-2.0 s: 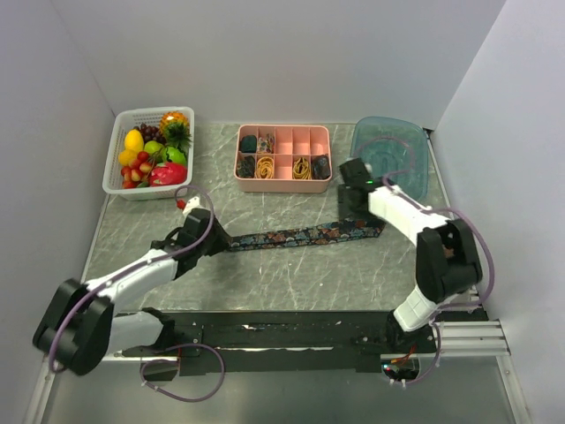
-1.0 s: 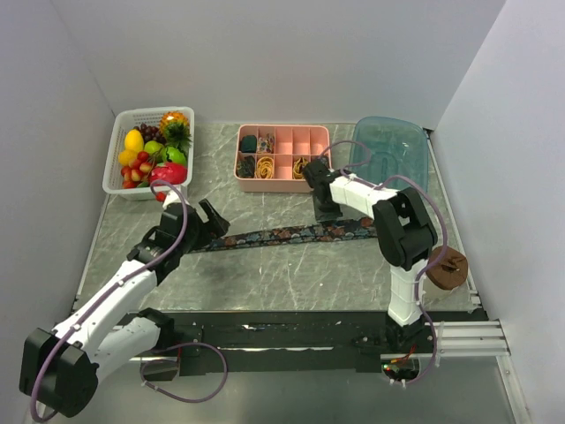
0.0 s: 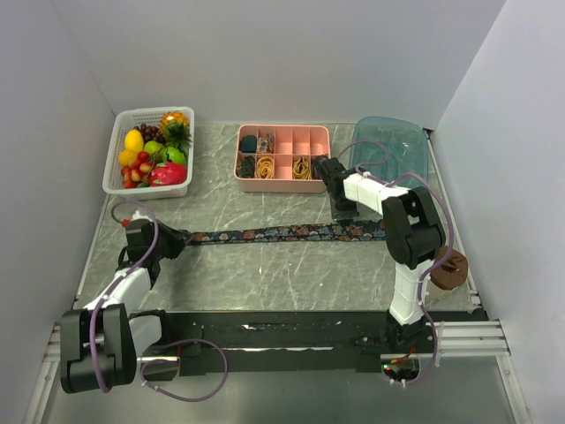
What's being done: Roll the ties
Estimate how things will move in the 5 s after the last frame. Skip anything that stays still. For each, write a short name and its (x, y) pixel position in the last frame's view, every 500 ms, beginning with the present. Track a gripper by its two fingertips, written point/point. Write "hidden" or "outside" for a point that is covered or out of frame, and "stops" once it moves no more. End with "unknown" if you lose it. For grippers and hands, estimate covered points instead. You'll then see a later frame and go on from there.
robot's left gripper: (192, 235)/(192, 235) (182, 230)/(182, 230) (182, 238)/(182, 238) (182, 235)/(182, 235) (157, 219)/(169, 201) (160, 242)/(172, 224) (168, 243)/(176, 230) (171, 238)/(177, 230) (172, 238)/(177, 231) (175, 237)/(179, 232) (179, 235)/(180, 234)
robot's right gripper: (347, 224)/(347, 224) (348, 224)/(348, 224) (348, 225)/(348, 225) (348, 225)/(348, 225) (342, 207)/(342, 207) (277, 215)/(277, 215) (218, 221)/(218, 221) (205, 228)/(205, 228) (197, 234)/(197, 234) (199, 238)/(199, 238) (199, 239)/(199, 239)

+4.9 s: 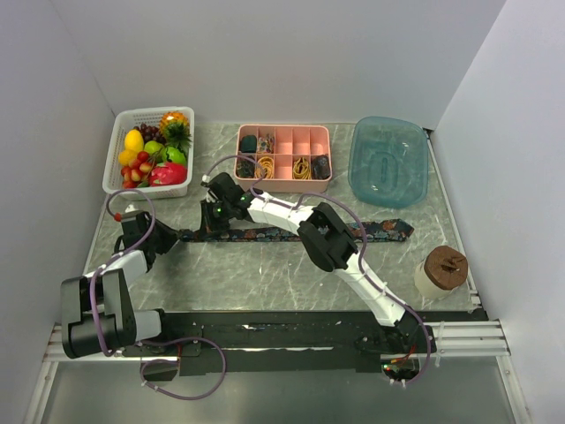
robot's left gripper: (179, 235)/(180, 233) (180, 229)/(180, 229) (193, 225)/(193, 225) (196, 225)/(196, 225) (197, 226)/(197, 226) (200, 225)/(200, 225) (201, 226)/(201, 226) (207, 229)/(207, 229) (212, 230)/(214, 228) stops
robot's right gripper: (199, 239)/(199, 239) (197, 238)/(197, 238) (197, 238)/(197, 238) (203, 239)/(203, 239) (203, 235)/(203, 235) (201, 235)/(201, 235) (213, 232)/(213, 232) (213, 218)/(213, 218) (215, 219)/(215, 219) (218, 223)/(218, 223) (217, 224)/(217, 224)

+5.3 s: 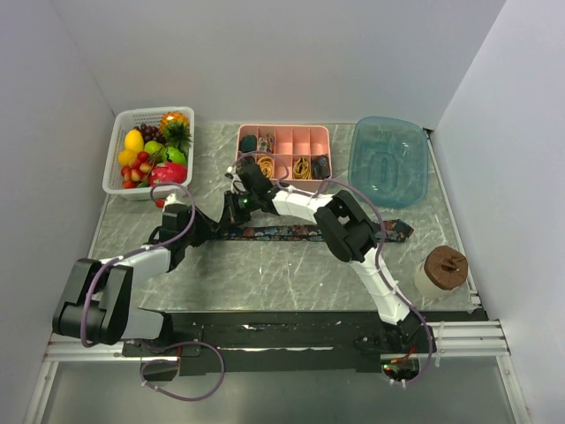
robot's left gripper: (211, 231)/(219, 224) (212, 219)/(220, 213) (203, 216)/(210, 210) (202, 222)/(202, 222) (208, 223)/(208, 223) (208, 224)/(209, 224) (197, 226)/(210, 215) (197, 239)/(208, 228) (199, 234)/(207, 225) (208, 230)/(211, 227) (210, 224)/(212, 223)
robot's right gripper: (218, 230)/(218, 230) (222, 235)/(222, 235) (222, 226)/(222, 226) (209, 215)/(209, 215) (213, 224)/(213, 224) (215, 229)/(215, 229) stops

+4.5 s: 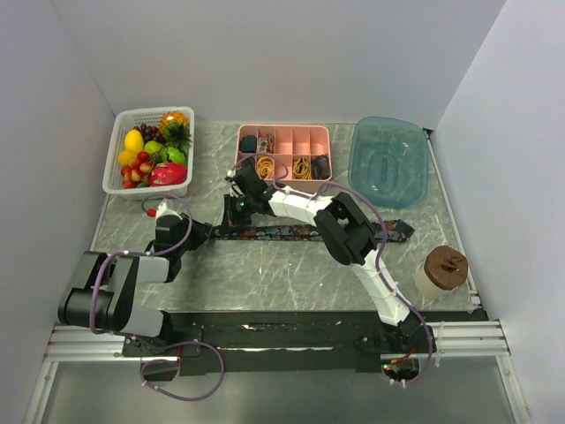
dark floral tie: (312, 232) (312, 232) (314, 232) (315, 232) (319, 232) (323, 233) stops
robot's left gripper: (208, 229)/(211, 227) (210, 224)/(212, 223) (216, 223)/(218, 222) (222, 221)/(225, 220) (226, 223)/(228, 222) (231, 225)/(235, 224) (232, 227)/(243, 224) (235, 227)/(245, 225) (238, 225)/(247, 223) (237, 227)/(249, 224) (238, 229)/(250, 227)
robot's right gripper: (222, 232)/(222, 232) (219, 231)/(219, 231) (220, 231)/(220, 231) (223, 231)/(223, 231) (232, 229)/(232, 229) (240, 221)/(240, 221) (247, 222)/(247, 222) (248, 224)/(248, 224) stops

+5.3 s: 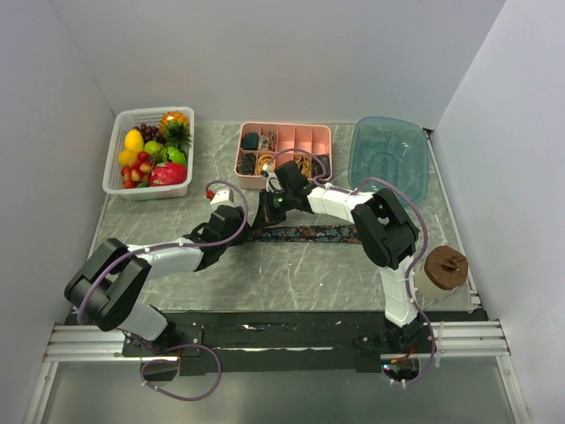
robot's left gripper: (239, 231)/(251, 229) (245, 223)/(258, 221) (235, 214)/(247, 210) (218, 227)/(227, 221) (226, 232)/(234, 226) (225, 233)/(233, 227) (226, 234)/(234, 228) (226, 234)/(234, 228) (227, 233)/(235, 227) (232, 231)/(239, 226) (236, 230)/(240, 227)

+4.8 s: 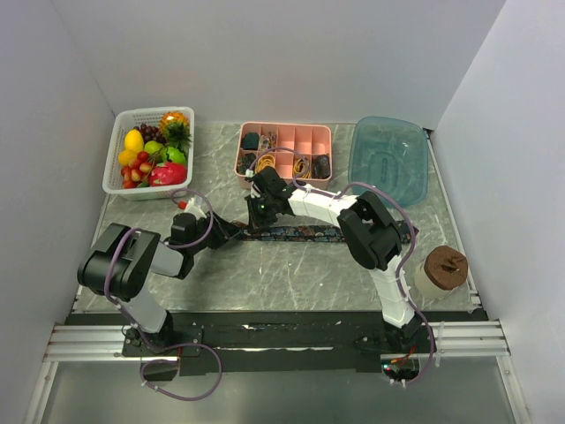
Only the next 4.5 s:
robot's left gripper: (237, 232)/(242, 228) (235, 224)/(237, 223) (233, 222)/(235, 221) (234, 223)/(236, 222) (236, 222)/(239, 222) (241, 222)/(244, 222) (242, 226)/(254, 225) (246, 227)/(261, 228) (248, 223)/(269, 224) (224, 214)/(245, 209)
robot's right gripper: (249, 232)/(249, 232) (242, 229)/(242, 229) (237, 229)/(237, 229) (240, 231)/(240, 231) (245, 227)/(245, 227) (255, 224)/(255, 224) (261, 222)/(261, 222) (263, 222)/(263, 222) (266, 217)/(266, 217) (258, 221)/(258, 221)

